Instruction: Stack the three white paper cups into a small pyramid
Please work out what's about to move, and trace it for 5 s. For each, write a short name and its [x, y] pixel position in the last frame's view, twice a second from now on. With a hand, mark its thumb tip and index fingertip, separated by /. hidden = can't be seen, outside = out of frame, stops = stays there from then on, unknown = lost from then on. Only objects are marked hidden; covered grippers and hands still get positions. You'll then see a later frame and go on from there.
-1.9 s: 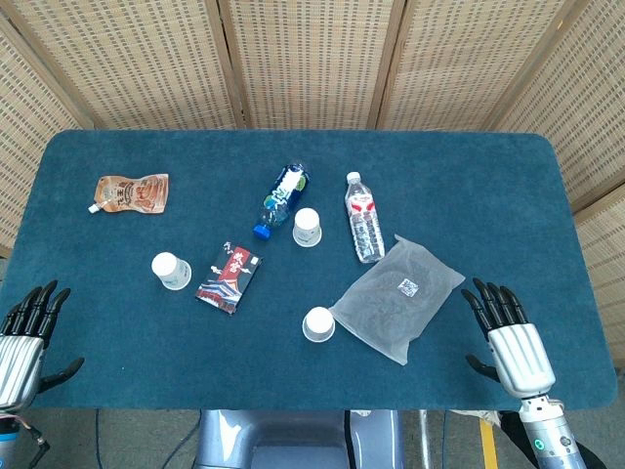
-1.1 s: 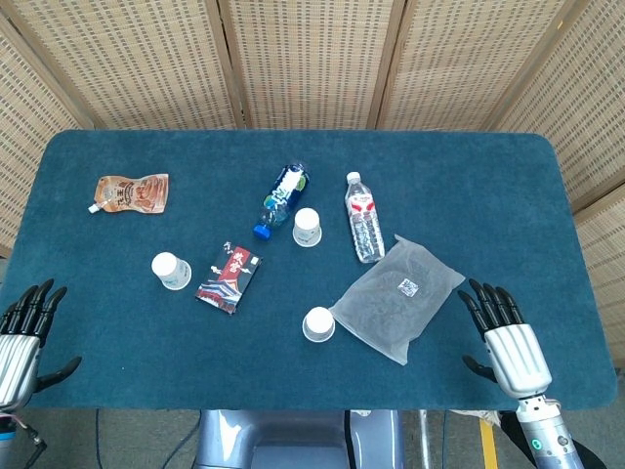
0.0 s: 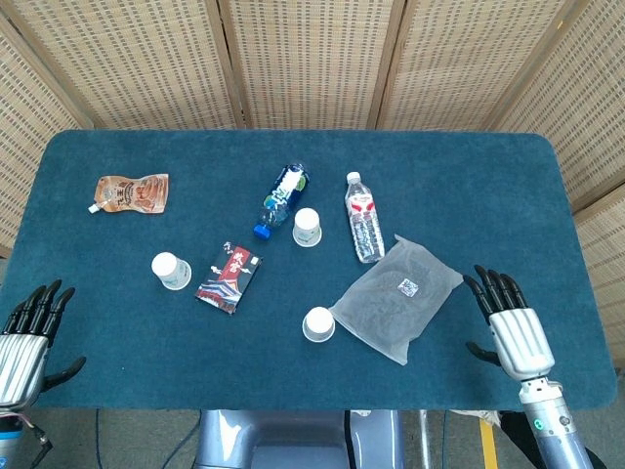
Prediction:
white paper cup: [307, 228] [307, 228] [307, 228] [307, 228] [307, 228] [307, 228] [307, 229] [304, 241] [283, 262] [282, 292] [281, 320]
left robot hand: [85, 358]/[74, 288] [84, 352]/[71, 283] [79, 345]/[65, 276] [74, 344]/[59, 276] [72, 342]/[57, 274] [71, 341]/[57, 274] [72, 342]/[58, 275] [74, 344]/[61, 277] [79, 347]/[67, 279] [81, 352]/[69, 283] [84, 357]/[72, 287]
right robot hand: [467, 342]/[464, 277] [433, 288]/[422, 224] [364, 250]/[346, 192] [318, 246]/[300, 192] [318, 243]/[300, 195] [317, 242]/[302, 199] [316, 244]/[303, 207] [310, 249]/[299, 220] [292, 271]/[277, 238] [294, 303]/[276, 271] [292, 330]/[273, 298]

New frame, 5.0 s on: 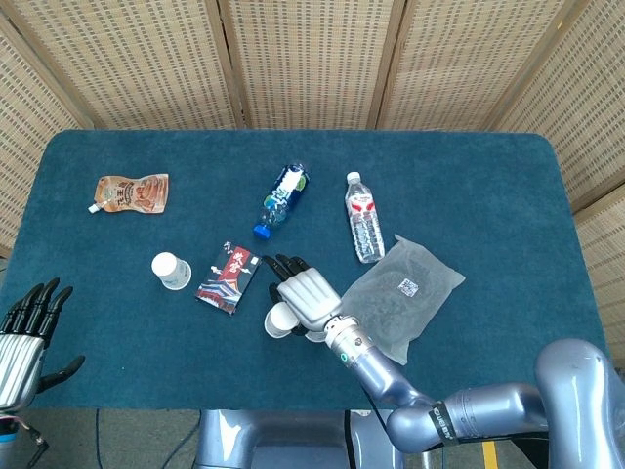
left robot hand: [84, 357]/[72, 287] [83, 358]/[71, 288] [83, 358]/[71, 288] [86, 360]/[74, 289] [87, 360]/[76, 290] [87, 361]/[76, 291] [87, 362]/[75, 291] [92, 363]/[82, 294] [112, 339]/[111, 273] [133, 296]/[139, 240] [148, 281]/[158, 235]
right robot hand: [292, 330]/[273, 298] [288, 334]/[270, 303] [290, 335]/[272, 305] [290, 335]/[272, 305] [294, 337]/[272, 302] [299, 337]/[268, 299] [329, 311]/[303, 261] [405, 309]/[394, 243] [457, 324]/[461, 255] [480, 329]/[492, 260] [488, 327]/[504, 257]

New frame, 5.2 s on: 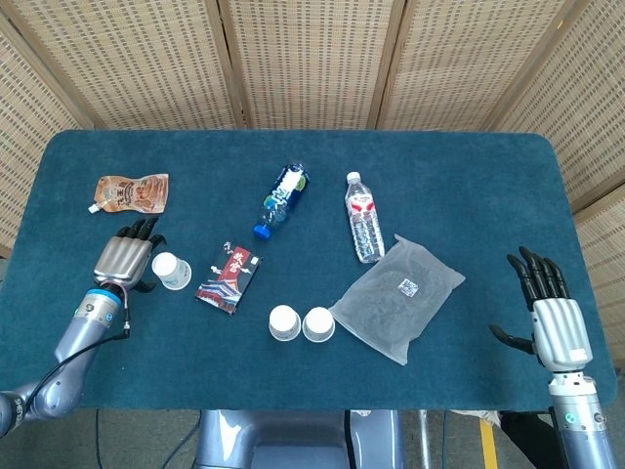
white paper cup: [172, 271] [172, 271] [176, 269] [225, 265] [295, 292] [306, 309] [297, 316] stops
left robot hand: [154, 284]/[165, 242] [158, 288]/[168, 249] [163, 283]/[171, 249] [212, 277]/[222, 243] [279, 302]/[296, 269] [291, 317]/[311, 285] [283, 323]/[306, 291] [282, 325]/[308, 289] [280, 319]/[311, 275] [257, 301]/[283, 247] [189, 312]/[203, 253]
right robot hand: [490, 326]/[508, 256] [488, 326]/[504, 256] [489, 327]/[506, 256] [488, 327]/[503, 257] [495, 324]/[514, 254] [499, 323]/[520, 252] [498, 323]/[520, 252] [500, 323]/[523, 252] [501, 324]/[523, 252] [499, 325]/[520, 254] [495, 329]/[514, 258]

